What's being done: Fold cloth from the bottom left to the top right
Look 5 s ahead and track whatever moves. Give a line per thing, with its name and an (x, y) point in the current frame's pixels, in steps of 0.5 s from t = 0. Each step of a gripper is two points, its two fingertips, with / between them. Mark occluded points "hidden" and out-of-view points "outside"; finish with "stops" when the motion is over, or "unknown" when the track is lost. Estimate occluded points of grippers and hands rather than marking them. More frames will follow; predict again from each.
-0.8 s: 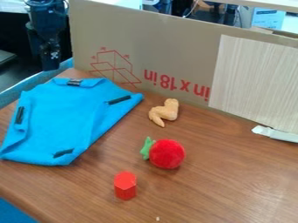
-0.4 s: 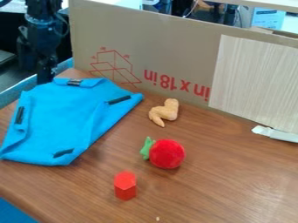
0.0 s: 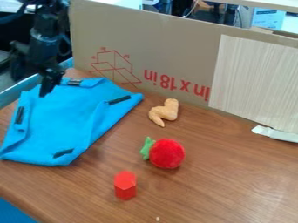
blue cloth: (65, 119) (65, 119) (65, 119) (65, 119) (65, 119) (65, 119) (69, 118) (77, 117) (85, 115) (91, 112) (96, 111)
black robot gripper: (41, 96)/(16, 81) (37, 101)/(11, 90) (32, 107)/(6, 99) (27, 112)/(1, 108) (24, 118)/(5, 116) (21, 122)/(12, 122) (33, 116)/(29, 116) (62, 102)/(57, 102) (91, 89)/(86, 88) (111, 89)/(105, 89) (124, 89)/(115, 88)

